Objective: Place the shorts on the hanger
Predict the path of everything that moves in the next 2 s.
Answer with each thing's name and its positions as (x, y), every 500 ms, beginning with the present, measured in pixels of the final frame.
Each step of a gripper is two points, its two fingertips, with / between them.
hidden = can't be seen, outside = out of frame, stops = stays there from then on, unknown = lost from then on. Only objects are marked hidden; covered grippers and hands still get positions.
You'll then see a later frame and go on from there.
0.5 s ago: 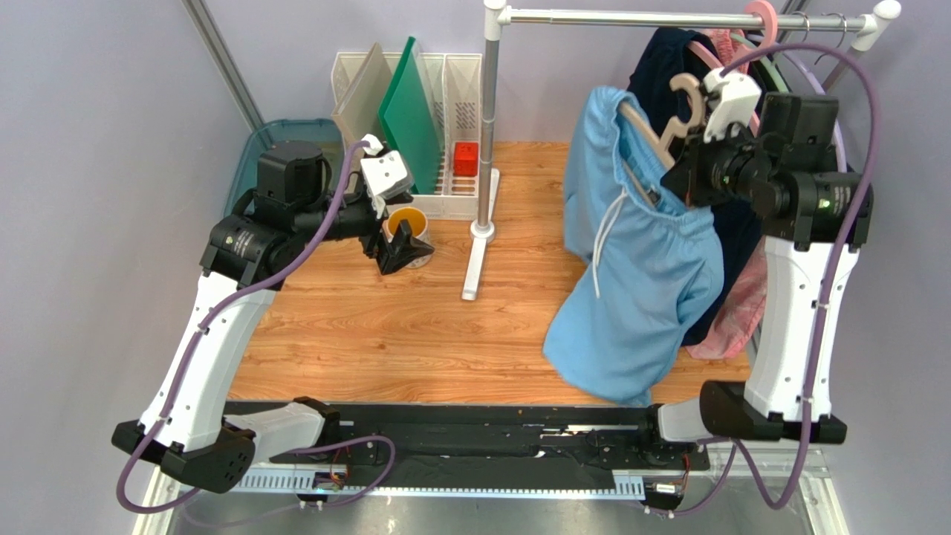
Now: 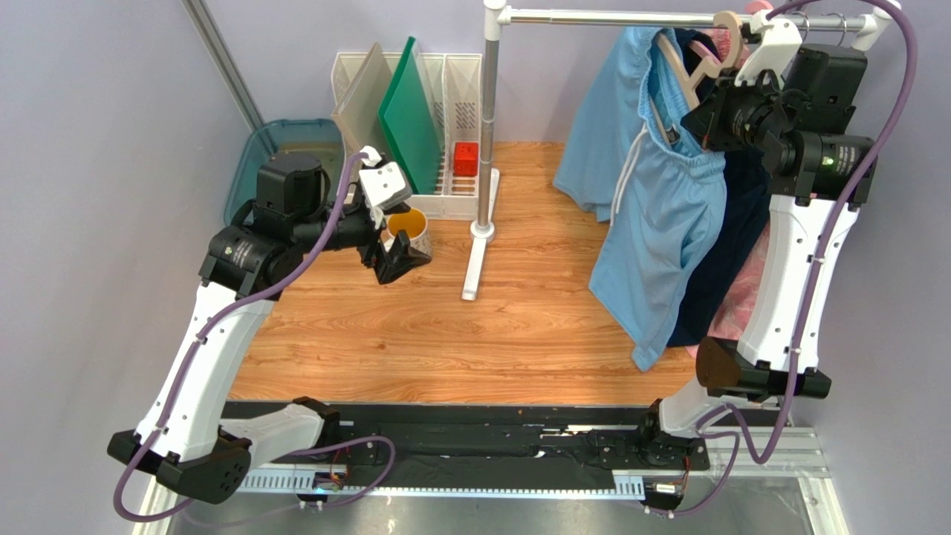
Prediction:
light blue shorts: (649, 186) (637, 153) (638, 161) (649, 178) (646, 178)
beige wooden hanger: (691, 83) (695, 50) (688, 60) (692, 70) (689, 70)
robot's left gripper: (411, 210)/(431, 255) (409, 220)/(429, 263) (407, 223)/(428, 265) (401, 232)/(427, 257) (367, 228)/(401, 253)
robot's right gripper: (692, 121)/(692, 121) (687, 89)/(687, 89) (678, 99)/(680, 99) (678, 94)/(731, 94) (641, 185)/(687, 175)

